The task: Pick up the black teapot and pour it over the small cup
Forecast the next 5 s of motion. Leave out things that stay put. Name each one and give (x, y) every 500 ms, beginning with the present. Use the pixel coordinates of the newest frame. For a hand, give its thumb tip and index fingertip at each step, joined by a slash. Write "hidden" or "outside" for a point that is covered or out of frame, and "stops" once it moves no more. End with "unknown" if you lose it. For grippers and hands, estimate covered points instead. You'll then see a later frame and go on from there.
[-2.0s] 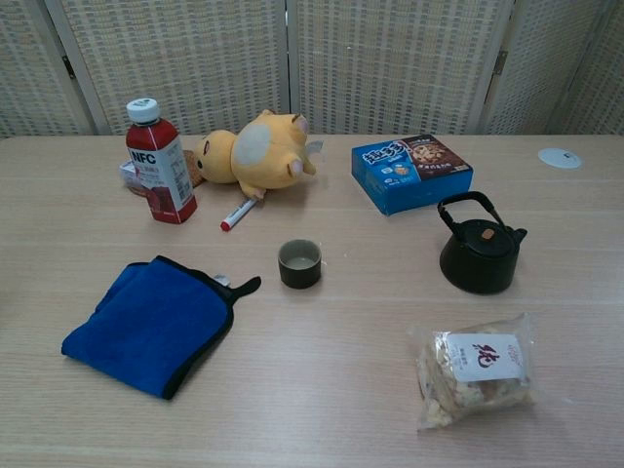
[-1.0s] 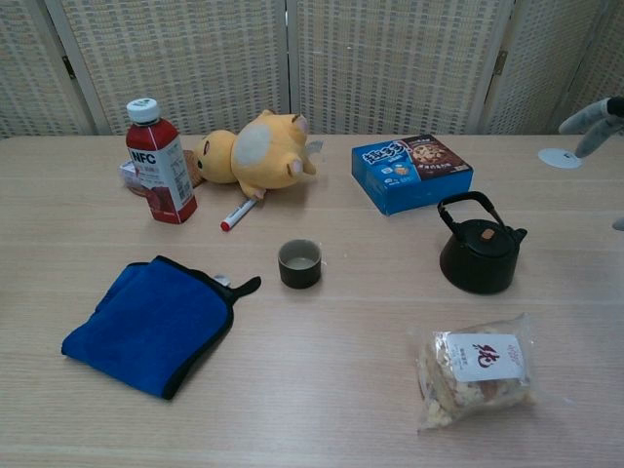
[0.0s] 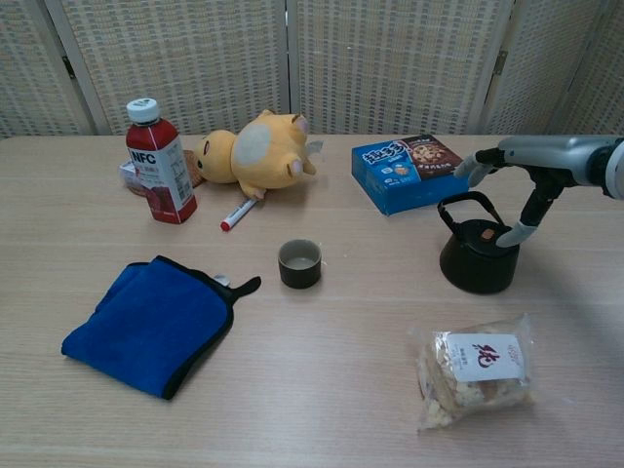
black teapot: (481, 250) (481, 252) (481, 253) (481, 253) (481, 253) (488, 254) (493, 258) (495, 262) (495, 262) (497, 259) (500, 249)
robot hand: (497, 244)/(455, 174) (494, 251)/(451, 181) (458, 255)/(414, 185) (436, 251)/(390, 187) (444, 257)/(400, 193) (482, 243)/(431, 170) (524, 255)/(464, 170) (502, 264)/(442, 170) (501, 278)/(444, 189) (523, 276)/(471, 189) (551, 253)/(501, 171)

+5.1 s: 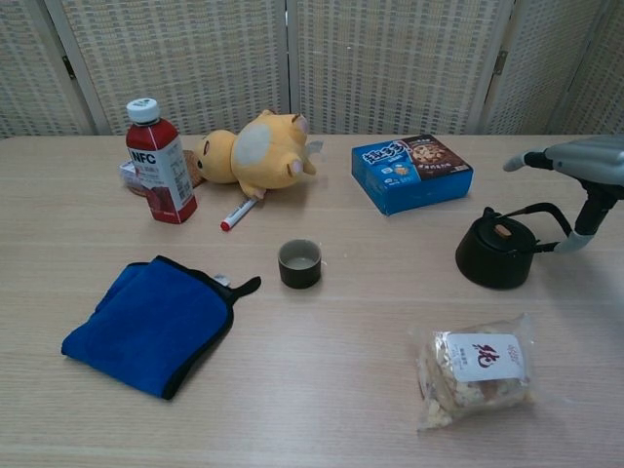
black teapot: (500, 248) (499, 239) (498, 237) (498, 237) (498, 237) (498, 237) (493, 233) (487, 229) stops
robot hand: (555, 250)/(505, 169) (554, 229)/(509, 154) (588, 237)/(536, 156) (622, 280)/(577, 196) (622, 318)/(576, 234) (615, 323)/(550, 237) (591, 300)/(540, 228) (586, 271)/(534, 210) (600, 263)/(553, 184) (569, 242)/(532, 171) (519, 221)/(496, 158)

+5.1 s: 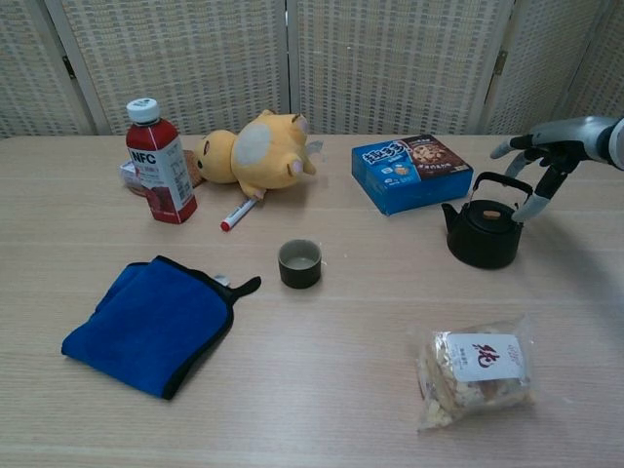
black teapot: (486, 227) (483, 231) (483, 232) (482, 240) (482, 242) (492, 244) (507, 247) stops
robot hand: (513, 218)/(491, 156) (504, 217)/(483, 154) (513, 214)/(478, 140) (490, 234)/(440, 158) (478, 267)/(426, 206) (495, 285)/(444, 233) (519, 296)/(467, 247) (550, 278)/(498, 225) (574, 284)/(523, 228) (552, 285)/(513, 230) (538, 277)/(526, 237)

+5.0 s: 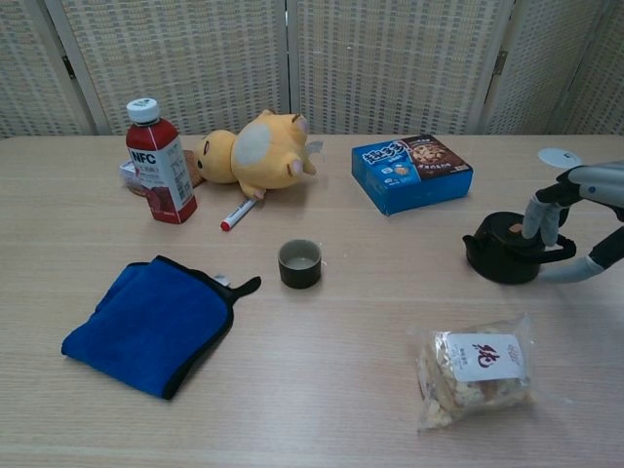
black teapot: (511, 248) (511, 248) (511, 248) (511, 249) (514, 253) (519, 259) (527, 271) (512, 255) (510, 251) (494, 240) (461, 222)
robot hand: (539, 277)/(527, 236) (530, 282)/(521, 245) (528, 294)/(519, 255) (531, 312)/(519, 271) (547, 327)/(532, 286) (554, 309)/(555, 277) (522, 267)/(562, 233) (497, 242)/(551, 207) (491, 222)/(549, 200) (476, 202)/(531, 191) (442, 183)/(491, 175)

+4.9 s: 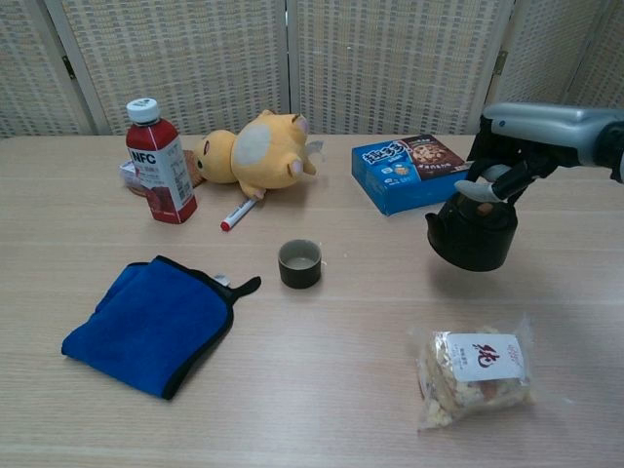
black teapot: (473, 224) (417, 214) (374, 210) (358, 208) (343, 204) (340, 201) (335, 197) (332, 195) (333, 193) stops
robot hand: (455, 185)/(506, 177) (393, 178)/(435, 167) (341, 183)/(376, 168) (320, 191)/(352, 173) (304, 196)/(331, 176) (302, 201)/(326, 180) (300, 206)/(321, 183) stops

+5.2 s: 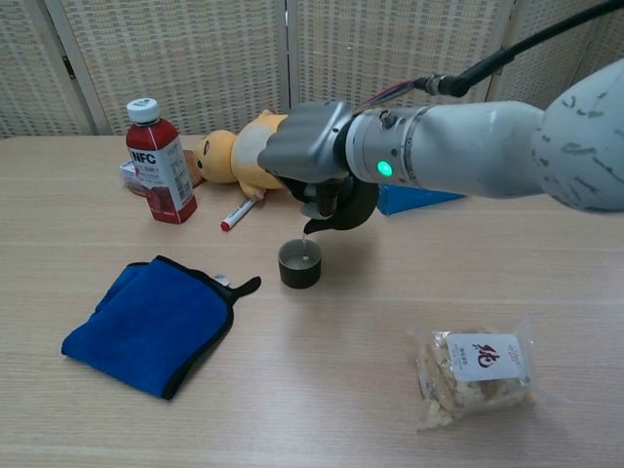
black teapot: (335, 191) (341, 197) (376, 202) (453, 216) (467, 237) (488, 240) (500, 253) stops
robot hand: (301, 210)/(320, 188) (305, 203)/(329, 181) (343, 184)/(375, 166) (431, 195)/(471, 177) (461, 223)/(502, 192) (479, 233)/(522, 195) (490, 250)/(529, 210) (491, 256)/(513, 221) (512, 232)/(502, 184) (541, 200)/(516, 124) outside

